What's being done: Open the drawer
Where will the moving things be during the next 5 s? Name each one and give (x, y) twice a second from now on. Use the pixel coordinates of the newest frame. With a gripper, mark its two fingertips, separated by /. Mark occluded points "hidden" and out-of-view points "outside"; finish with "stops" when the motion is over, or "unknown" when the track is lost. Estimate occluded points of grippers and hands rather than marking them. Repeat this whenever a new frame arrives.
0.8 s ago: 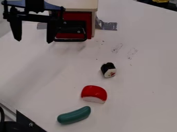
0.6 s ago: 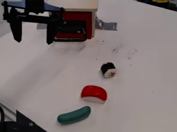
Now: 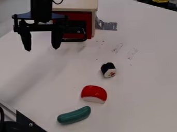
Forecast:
red drawer with black handle: (71, 26) (71, 26) (71, 26) (71, 26) (71, 26) (70, 28) (69, 30) (68, 33) (66, 36) (66, 37) (65, 37)
black robot gripper: (29, 51)/(56, 49) (42, 55)/(63, 49) (53, 49)/(69, 41) (60, 46)/(73, 38) (64, 45)/(75, 38) (63, 52)/(73, 45) (62, 58)/(70, 53) (60, 65)/(68, 61) (57, 72)/(65, 67) (55, 73)/(64, 68) (51, 63)/(64, 59)

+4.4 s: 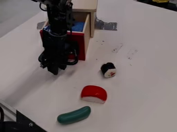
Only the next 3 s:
black robot gripper: (56, 75)/(64, 70) (52, 65)/(64, 61) (47, 56)/(64, 51) (43, 47)/(64, 42) (20, 38)/(50, 38) (0, 32)/(36, 36) (0, 22)/(35, 26)

